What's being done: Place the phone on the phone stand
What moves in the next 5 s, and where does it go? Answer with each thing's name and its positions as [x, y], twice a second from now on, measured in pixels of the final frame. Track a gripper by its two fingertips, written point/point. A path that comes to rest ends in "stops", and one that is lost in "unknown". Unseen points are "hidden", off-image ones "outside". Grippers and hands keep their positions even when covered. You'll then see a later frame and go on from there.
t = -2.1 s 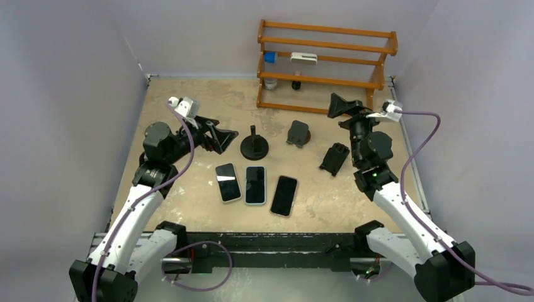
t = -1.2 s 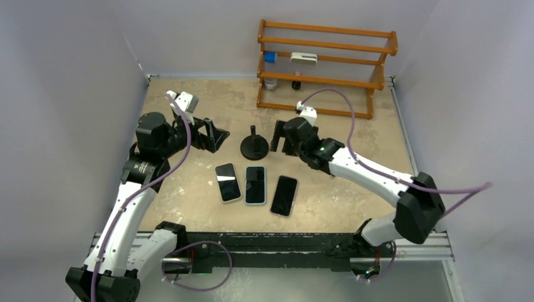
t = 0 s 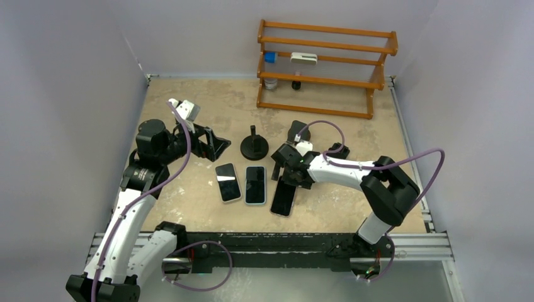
phone with pink-purple edge: [284, 196] [284, 196] [283, 196] [283, 196] [282, 194] [282, 193] [284, 192] [286, 191] [288, 187] [289, 178] [276, 176]
robot's left gripper: [209, 129]/[229, 141] [208, 128]/[229, 141] [208, 128]/[229, 141] [210, 136]/[230, 147] [232, 164]/[246, 171] [259, 186]/[274, 193] [269, 190]/[278, 197] [276, 199]/[281, 203] [280, 200]/[282, 201] [278, 184]/[279, 186] [259, 179]/[260, 182]
robot's right gripper: [278, 178]/[301, 184] [276, 176]/[298, 181] [277, 177]/[298, 181] [278, 179]/[296, 182] [276, 179]/[294, 183] [280, 174]/[296, 181] [287, 171]/[300, 180] [288, 170]/[301, 179] [288, 169]/[306, 178] [295, 150]/[315, 144] [287, 171]/[301, 148]

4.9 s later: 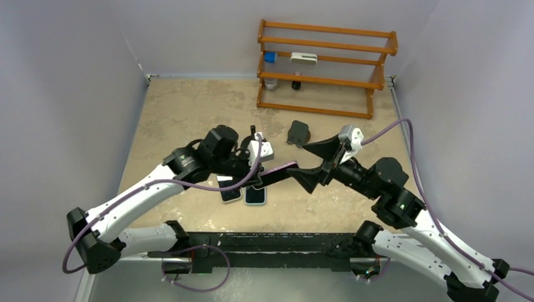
phone with pink-purple edge: [276, 175] [273, 181] [272, 182] [271, 174] [270, 164] [268, 161] [267, 166] [267, 170] stops
robot's left gripper: [262, 179]/[262, 182] [258, 185]/[258, 188] [257, 186]/[257, 189] [254, 187]/[254, 191] [242, 153]/[252, 176] [258, 154]/[264, 173] [264, 176]/[264, 179] [264, 176]/[265, 179] [261, 177]/[262, 180] stops
robot's right gripper: [286, 168]/[301, 146] [280, 181]/[291, 158] [279, 183]/[284, 169] [277, 188]/[277, 186] [286, 167]/[287, 165] [275, 167]/[275, 165] [274, 176]/[274, 173] [267, 181]/[267, 173] [267, 181]/[267, 175] stops

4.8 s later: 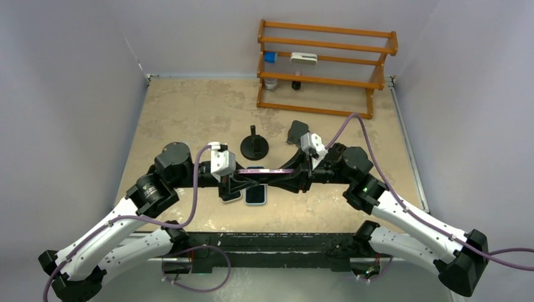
phone with pink-purple edge: [265, 174] [269, 168] [283, 143] [285, 136] [284, 140] [280, 141] [280, 136] [268, 135] [262, 138] [259, 143] [256, 146]
robot's left gripper: [259, 178]/[259, 181] [259, 172]/[260, 183] [246, 138]/[257, 159] [234, 133]/[244, 147] [246, 129]/[251, 141] [258, 134]/[259, 140] [263, 135]/[263, 138] stops
robot's right gripper: [269, 181]/[269, 175] [270, 180]/[270, 178] [286, 147]/[287, 146] [286, 145]/[287, 144] [286, 149]/[287, 147] [283, 149]/[284, 148] [283, 144]/[284, 142] [272, 141]/[273, 139] [269, 141]/[269, 139] [264, 150]/[264, 148] [261, 153]/[262, 152]

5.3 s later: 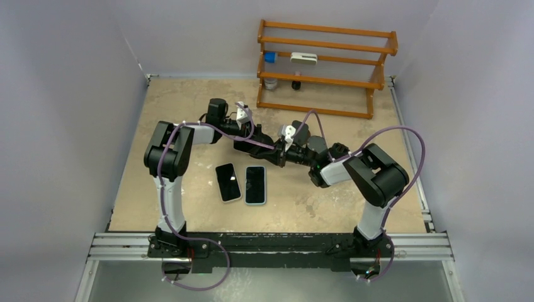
phone with pink-purple edge: [255, 146] [250, 145] [248, 145] [246, 145] [246, 143] [249, 144] [252, 144] [261, 147] [273, 152] stops
robot's right gripper: [258, 154]/[259, 153] [252, 154]/[253, 153] [251, 155]/[252, 154] [249, 155]/[250, 154] [250, 154]/[251, 153] [251, 155]/[252, 153] [256, 170]/[263, 165] [270, 174]/[282, 167] [275, 151]/[281, 162] [284, 136]/[288, 153] [280, 135]/[284, 151]

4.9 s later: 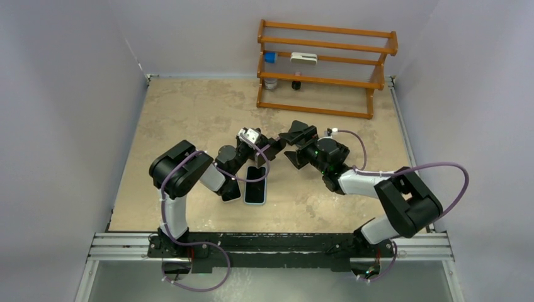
phone with pink-purple edge: [271, 150] [270, 150] [272, 147] [275, 139] [276, 139] [276, 141] [264, 131] [243, 114] [236, 111] stops
black round-base phone stand: [260, 148] [260, 148] [260, 148] [261, 148] [262, 148] [262, 150] [250, 142] [232, 130] [224, 127] stops
robot's left gripper: [259, 134]/[262, 136] [259, 134]/[262, 136] [259, 135]/[262, 137] [260, 137]/[263, 140] [265, 139]/[267, 142] [265, 141]/[267, 143] [252, 131]/[254, 133] [233, 119]/[235, 120] [222, 118]/[226, 120] [214, 121]/[224, 126] [212, 123]/[223, 127]
robot's right gripper: [280, 135]/[285, 152] [278, 135]/[281, 147] [274, 128]/[284, 135] [269, 125]/[282, 122] [264, 131]/[276, 119] [264, 134]/[278, 117] [286, 125]/[305, 106] [283, 121]/[304, 116] [256, 164]/[277, 159] [243, 169]/[266, 167] [248, 170]/[271, 170]

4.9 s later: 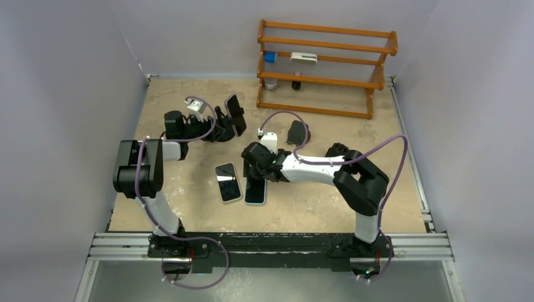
phone in light blue case: [255, 185] [255, 185] [255, 185] [259, 188] [272, 179] [294, 146] [301, 131] [304, 126] stops
robot's right gripper: [249, 170]/[272, 170] [246, 169]/[268, 169] [246, 173]/[266, 172] [252, 174]/[269, 175] [269, 161]/[286, 164] [291, 128]/[307, 134] [296, 107]/[313, 113] [298, 104]/[315, 109] [299, 105]/[316, 110] stops

